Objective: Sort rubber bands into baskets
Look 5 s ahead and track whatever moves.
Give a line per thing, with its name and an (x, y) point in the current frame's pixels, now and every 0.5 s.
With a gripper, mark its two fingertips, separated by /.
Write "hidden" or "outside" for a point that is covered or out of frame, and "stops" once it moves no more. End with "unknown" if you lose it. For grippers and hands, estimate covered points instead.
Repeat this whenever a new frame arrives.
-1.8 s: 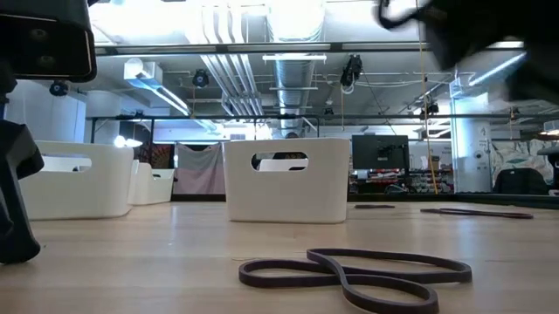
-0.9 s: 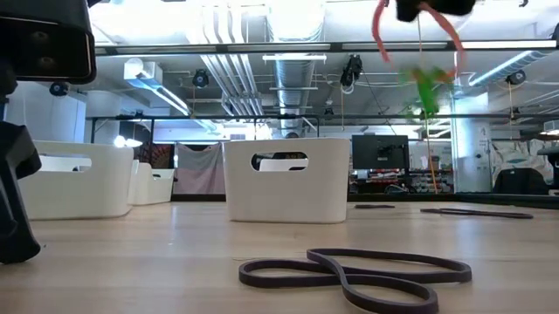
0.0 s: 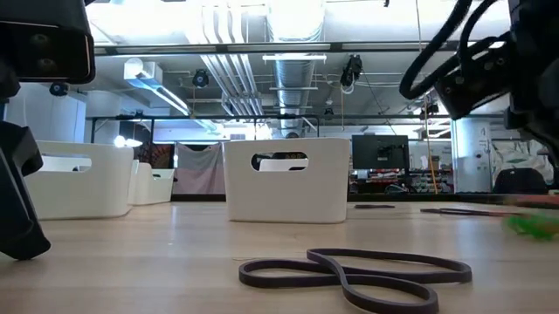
red rubber band: (524, 208) (501, 136) (488, 117) (476, 102) (421, 93) (301, 94) hidden hidden hidden hidden hidden
green rubber band: (535, 226) (488, 183) (510, 196) (538, 213) (556, 224) stops
robot's left gripper: (35, 258)/(19, 244) (37, 259)/(22, 245) (27, 260)/(10, 246) (21, 262)/(3, 248) (25, 261)/(9, 246) (4, 265)/outside outside outside (17, 256)/outside (48, 248)/(30, 238) (48, 248)/(31, 237)
robot's right gripper: outside (481, 79)/(480, 80) outside outside (371, 32)/(371, 32) (281, 88)/(281, 88) (291, 159)/(291, 159) (284, 125)/(300, 133) outside outside outside

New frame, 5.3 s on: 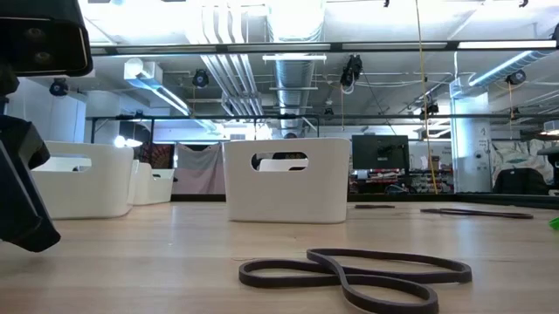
red rubber band: hidden (531, 99) (341, 117) hidden hidden hidden hidden hidden hidden hidden hidden
robot's left gripper: (49, 248)/(31, 237) (46, 249)/(26, 240) (5, 263)/outside outside outside outside (3, 261)/outside (47, 251)/(41, 237) (56, 249)/(54, 234) stops
robot's right gripper: outside (546, 33)/(547, 34) (291, 76)/(291, 76) (285, 152)/(285, 152) (289, 160)/(302, 163) outside/(330, 17) outside outside outside outside outside

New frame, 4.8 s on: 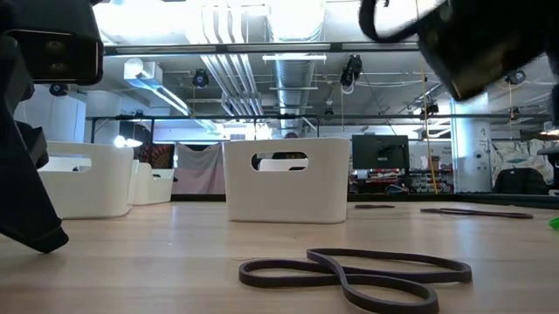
robot's left gripper: (61, 248)/(56, 236) (59, 249)/(53, 236) (59, 248)/(52, 236) (59, 248)/(52, 235) (59, 248)/(54, 234) (60, 247)/(54, 233) (55, 251)/(50, 237) (49, 248)/(46, 243) (64, 226)/(62, 220) (89, 173)/(82, 141) outside
robot's right gripper: outside outside outside outside outside outside (312, 24)/(313, 24) (289, 128)/(289, 128) (303, 169)/(304, 169) (283, 106)/(299, 113) outside

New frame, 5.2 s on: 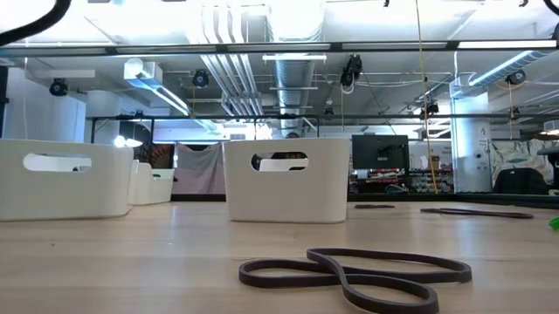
robot's left gripper: outside outside outside outside (133, 63)/(133, 63) (160, 115)/(160, 115) (146, 164)/(146, 164) (143, 183)/(144, 184) (131, 157)/(138, 160) (142, 90)/(146, 83) outside

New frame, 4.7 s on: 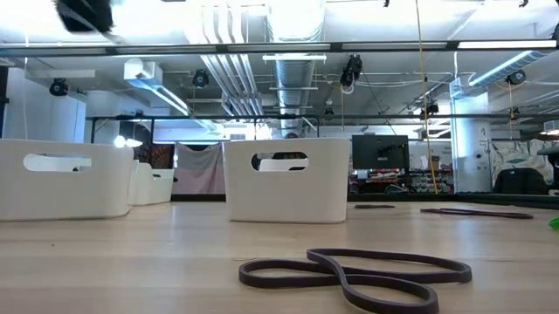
green rubber band: hidden hidden hidden hidden hidden (47, 38) (102, 84) (137, 137) hidden hidden hidden
robot's left gripper: (112, 37)/(108, 20) outside outside outside outside outside (128, 84)/(128, 84) (133, 137)/(133, 137) (128, 172)/(128, 172) (125, 185)/(126, 186) (133, 141)/(144, 141)

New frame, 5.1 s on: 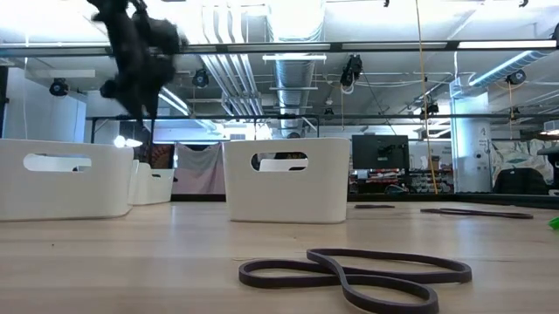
green rubber band: hidden hidden hidden hidden hidden hidden hidden hidden (134, 82) (134, 153) hidden
robot's left gripper: (141, 127)/(151, 124) (121, 27)/(122, 4) outside outside outside outside outside outside (133, 76)/(133, 76) (126, 144)/(126, 144) (121, 180)/(121, 180)

